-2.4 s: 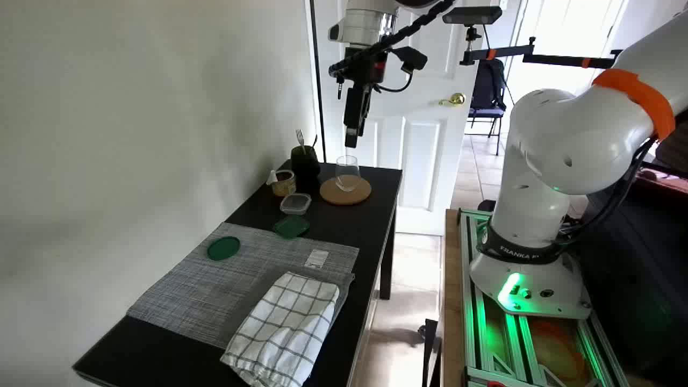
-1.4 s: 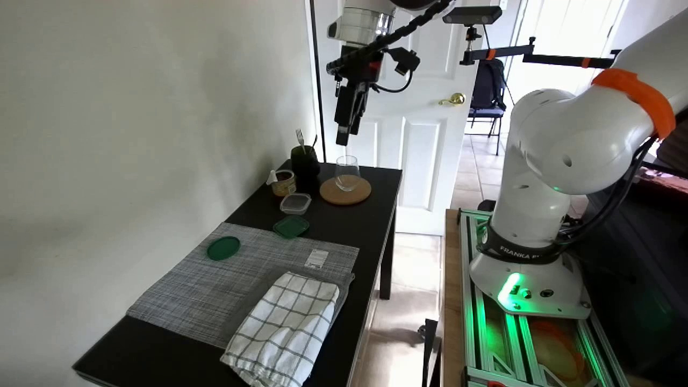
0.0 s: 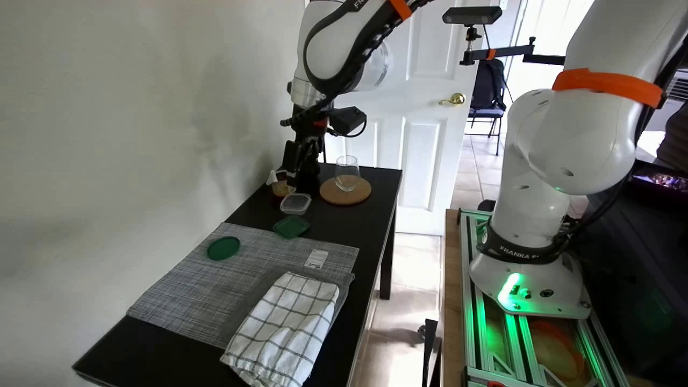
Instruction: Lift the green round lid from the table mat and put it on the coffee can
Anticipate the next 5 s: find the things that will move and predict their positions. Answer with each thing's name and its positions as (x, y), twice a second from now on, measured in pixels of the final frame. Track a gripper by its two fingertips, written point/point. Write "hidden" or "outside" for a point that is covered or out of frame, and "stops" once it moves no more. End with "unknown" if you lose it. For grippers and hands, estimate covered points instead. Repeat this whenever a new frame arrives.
gripper: (308, 172)/(293, 186) (294, 189)/(280, 202) (290, 192)/(276, 205) (277, 191)/(258, 203) (249, 207)/(231, 223) (240, 219)/(222, 237) (240, 224)/(225, 238) (235, 232)/(231, 236) (233, 236)/(232, 238) (238, 232)/(226, 243) (233, 238)/(232, 239)

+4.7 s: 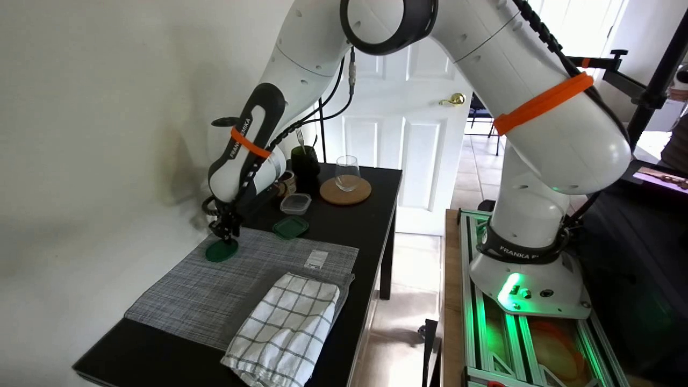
green round lid: (221, 249) (226, 236) (231, 223) (253, 205) (288, 180) (302, 170) (307, 166) (302, 163) (296, 162) (291, 165) (286, 170)
gripper: (236, 235)/(228, 242) (232, 238)/(232, 239) (233, 219)/(233, 219) (259, 195)/(258, 196) (300, 170)/(299, 170) (299, 164)/(299, 164) (318, 156)/(318, 156) (319, 162)/(319, 162) (310, 158)/(310, 158) (303, 165)/(303, 166) (299, 168)/(299, 168)

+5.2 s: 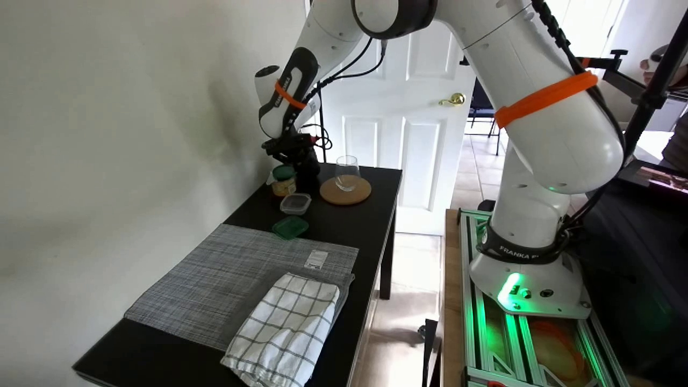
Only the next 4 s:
gripper: (298, 169)/(297, 169) (295, 169)/(294, 169) (295, 171)/(294, 171) (296, 172)/(296, 173) (296, 172)/(295, 172) (295, 171)/(295, 171) (296, 171)/(293, 172) (302, 163)/(285, 167) (314, 135)/(291, 146)

